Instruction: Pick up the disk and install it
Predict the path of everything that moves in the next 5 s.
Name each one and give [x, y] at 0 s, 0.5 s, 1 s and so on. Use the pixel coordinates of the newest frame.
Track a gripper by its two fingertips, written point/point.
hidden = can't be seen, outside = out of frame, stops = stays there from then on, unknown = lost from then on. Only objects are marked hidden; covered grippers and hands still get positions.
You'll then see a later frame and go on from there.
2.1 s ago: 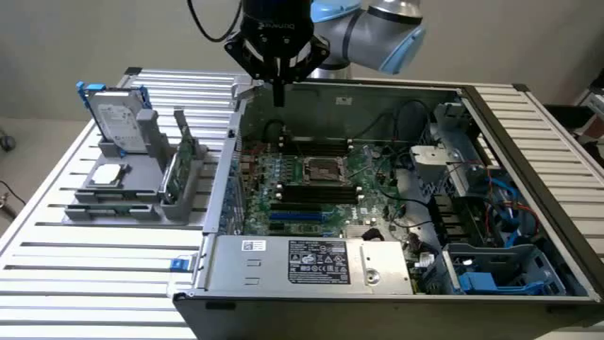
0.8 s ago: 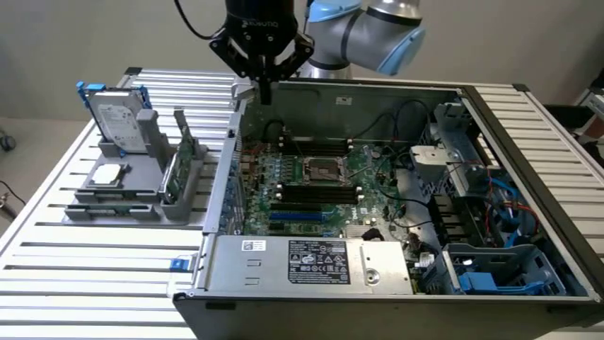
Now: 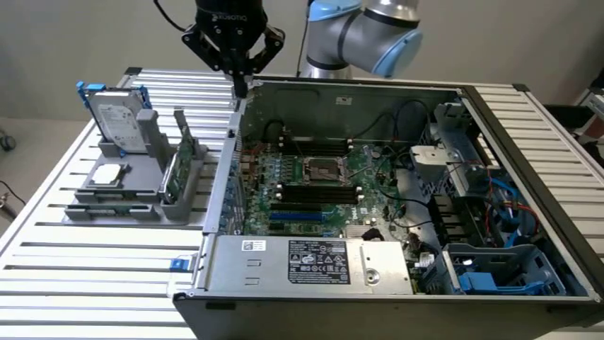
gripper: [246, 99]/[246, 99] [232, 93]/[232, 93] [219, 88]/[219, 88] [206, 85]/[205, 85] [192, 85]/[192, 85] [180, 86]/[179, 86] [168, 85]/[167, 85] [155, 84]/[155, 84] [144, 82]/[143, 82] [132, 80]/[132, 80] [122, 77]/[121, 77]

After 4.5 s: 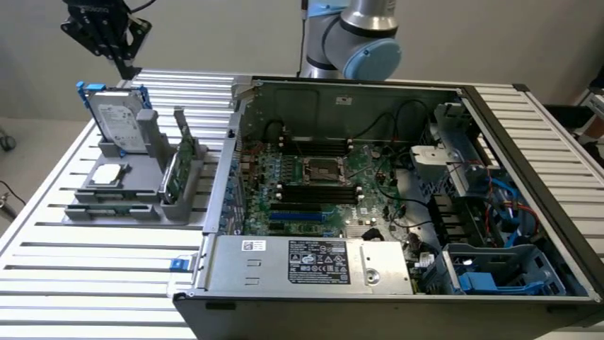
gripper: [132, 80]/[132, 80] [122, 77]/[121, 77] [110, 75]/[109, 75] [100, 74]/[99, 74] [100, 74]/[99, 74] [100, 74]/[99, 74] [99, 74]/[99, 74] [98, 74]/[98, 74] [97, 74]/[97, 74] stops

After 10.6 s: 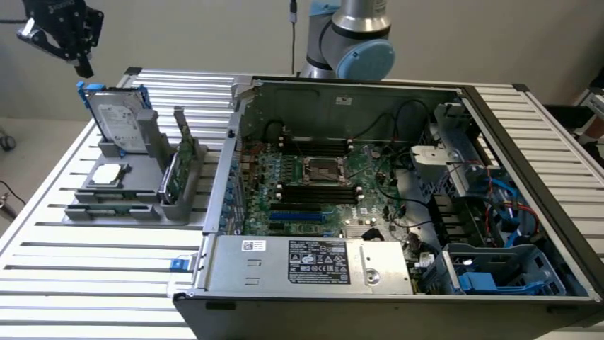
gripper: [88, 78]/[88, 78] [88, 78]/[88, 78] [88, 79]/[88, 79] [89, 79]/[89, 80] [90, 80]/[90, 80] [94, 79]/[94, 80] [96, 77]/[96, 78] [95, 77]/[94, 77] [96, 74]/[92, 82] [98, 74]/[90, 87] [100, 78]/[91, 92]

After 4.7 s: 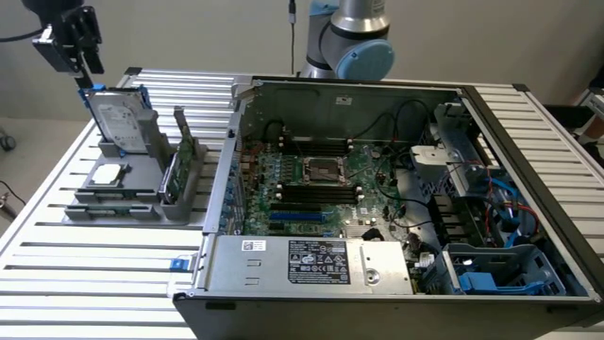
gripper: [99, 75]/[90, 90] [101, 79]/[92, 94] [103, 84]/[94, 98] [105, 88]/[96, 103] [106, 92]/[97, 107] [107, 95]/[98, 109] [108, 96]/[99, 111] stops

